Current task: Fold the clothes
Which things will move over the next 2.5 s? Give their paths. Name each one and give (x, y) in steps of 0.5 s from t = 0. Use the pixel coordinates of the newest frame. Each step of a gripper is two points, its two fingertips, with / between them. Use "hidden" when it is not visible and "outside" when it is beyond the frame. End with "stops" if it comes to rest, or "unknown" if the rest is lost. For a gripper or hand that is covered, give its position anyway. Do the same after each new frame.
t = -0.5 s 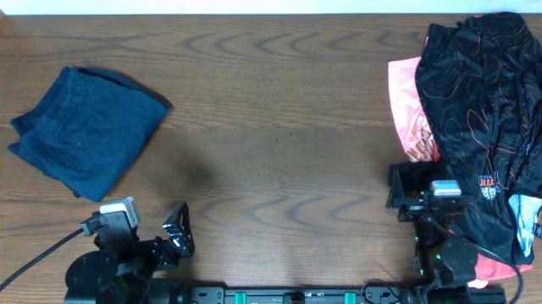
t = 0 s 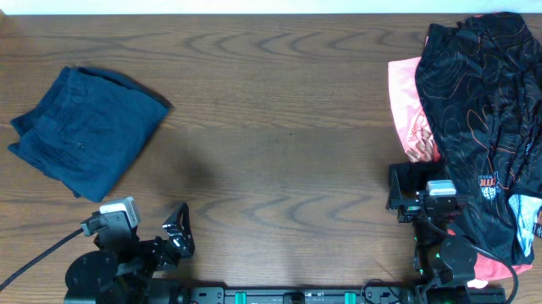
robot's left gripper: (139, 211)/(185, 206) (139, 211)/(185, 206) (141, 215)/(187, 209) (151, 174)/(196, 176) stops

